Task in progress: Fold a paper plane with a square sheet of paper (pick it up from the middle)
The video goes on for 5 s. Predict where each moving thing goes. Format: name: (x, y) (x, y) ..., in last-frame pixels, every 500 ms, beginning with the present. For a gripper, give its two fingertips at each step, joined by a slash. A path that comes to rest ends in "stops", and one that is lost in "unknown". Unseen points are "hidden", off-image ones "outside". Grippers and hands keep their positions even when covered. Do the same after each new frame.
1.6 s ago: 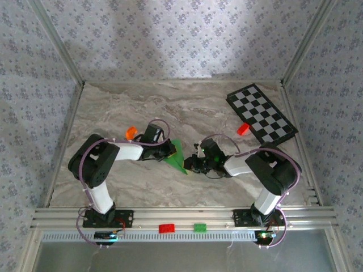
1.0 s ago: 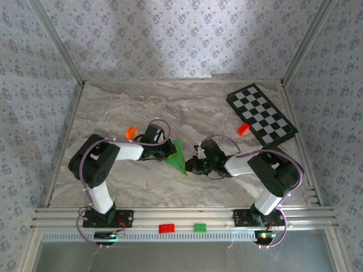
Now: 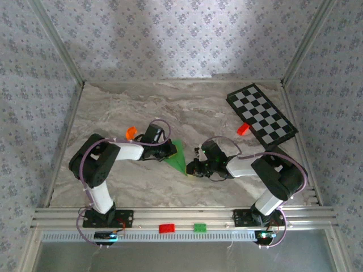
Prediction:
robot's right gripper: (186, 172)/(187, 172) (187, 173)/(187, 173) (186, 172)/(189, 173) (180, 162)/(181, 163) (180, 170)/(181, 170) (181, 171)/(181, 171) (184, 176)/(185, 176) (188, 171)/(188, 171) (180, 161)/(180, 161) (181, 167)/(182, 167) (183, 169)/(183, 169)

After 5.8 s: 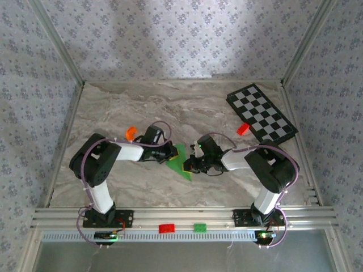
robot's left gripper: (177, 154)/(178, 154) (167, 146)/(168, 146) (177, 146)/(178, 145) (177, 157)/(177, 157) (178, 157)/(178, 157) stops
robot's right gripper: (184, 170)/(184, 170) (184, 170)/(184, 170) (184, 171)/(184, 171) (184, 170)/(185, 170) (181, 169)/(181, 169) (182, 165)/(182, 166) (184, 168)/(185, 168) (186, 173)/(186, 174) (189, 177)/(189, 177) (184, 168)/(184, 168) (188, 178)/(189, 178)

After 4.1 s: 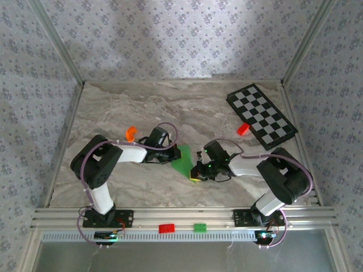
robot's left gripper: (180, 157)/(180, 157) (180, 157)/(180, 157) (180, 157)/(181, 157) (180, 157)/(181, 157) (181, 157)/(181, 157) (181, 157)/(181, 157) (181, 157)/(181, 157) (181, 157)/(181, 157) (179, 156)/(179, 156) (174, 152)/(174, 152) (170, 145)/(170, 145)
robot's right gripper: (190, 177)/(191, 177) (185, 172)/(185, 172) (189, 178)/(190, 179) (193, 183)/(193, 183) (190, 171)/(191, 171) (189, 177)/(189, 177) (197, 181)/(198, 182) (188, 168)/(188, 168) (189, 170)/(189, 170) stops

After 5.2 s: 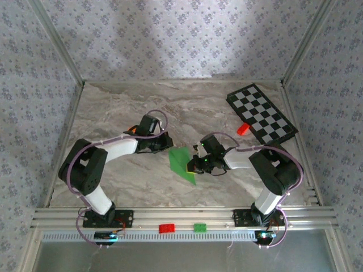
green folded paper: (181, 163) (181, 165) (181, 167) (182, 168) (182, 168) (183, 168) (183, 167) (187, 168) (187, 168) (187, 167) (189, 154)
robot's left gripper: (172, 145)/(173, 145) (174, 152)/(174, 152) (167, 146)/(167, 146) (177, 154)/(177, 153) (175, 158)/(176, 158) (176, 158)/(176, 157) (177, 157)/(177, 157) (181, 160)/(181, 160) (181, 160)/(181, 160) (179, 160)/(180, 159) (161, 148)/(166, 146)
robot's right gripper: (188, 171)/(188, 171) (188, 171)/(188, 171) (187, 174)/(187, 174) (198, 164)/(201, 165) (199, 179)/(204, 181) (197, 184)/(204, 188) (196, 184)/(202, 188) (196, 184)/(202, 188) (196, 180)/(201, 183) (199, 181)/(199, 181) (200, 171)/(200, 171)

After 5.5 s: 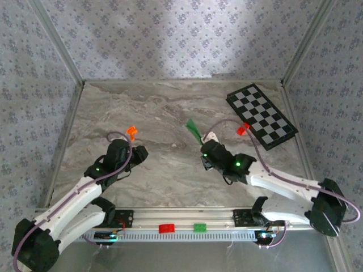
green folded paper: (195, 131) (196, 147) (183, 159) (184, 158) (181, 162) stops
robot's left gripper: (140, 153)/(145, 150) (132, 158)/(137, 154) (129, 160)/(136, 155) (134, 160)/(140, 156) (141, 160)/(147, 156) (148, 160)/(152, 157) (151, 160)/(155, 157) (152, 158)/(156, 155) (158, 159)/(161, 157) (173, 154)/(175, 153) (172, 156)/(173, 156)
robot's right gripper: (208, 152)/(208, 152) (202, 163)/(203, 162) (183, 168)/(190, 166) (186, 166)/(187, 166) (177, 170)/(179, 171) (185, 157)/(187, 158) (198, 151)/(201, 153) (204, 150)/(207, 153) (211, 149)/(215, 151) (203, 157)/(207, 159) (191, 160)/(196, 163)

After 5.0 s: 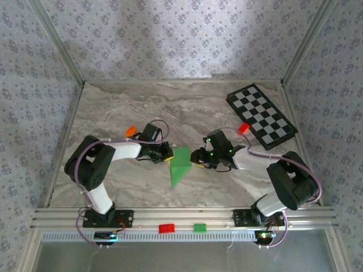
green folded paper: (180, 163) (180, 163) (180, 163) (180, 163) (180, 163) (180, 162) (180, 162) (180, 162) (183, 158) (182, 154) (181, 152)
robot's left gripper: (172, 156)/(173, 156) (173, 157)/(173, 156) (173, 157)/(173, 156) (173, 157)/(173, 156) (173, 157)/(173, 156) (173, 157)/(173, 156) (173, 157)/(174, 156) (173, 157)/(174, 156) (171, 155)/(174, 154) (171, 165)/(179, 167) (171, 166)/(178, 171)
robot's right gripper: (191, 160)/(196, 163) (188, 163)/(194, 166) (188, 161)/(194, 165) (185, 159)/(190, 162) (183, 154)/(187, 157) (184, 155)/(188, 157) (185, 154)/(188, 156) (184, 156)/(187, 157) (186, 154)/(187, 155) (187, 151)/(188, 151) (187, 149)/(187, 149)

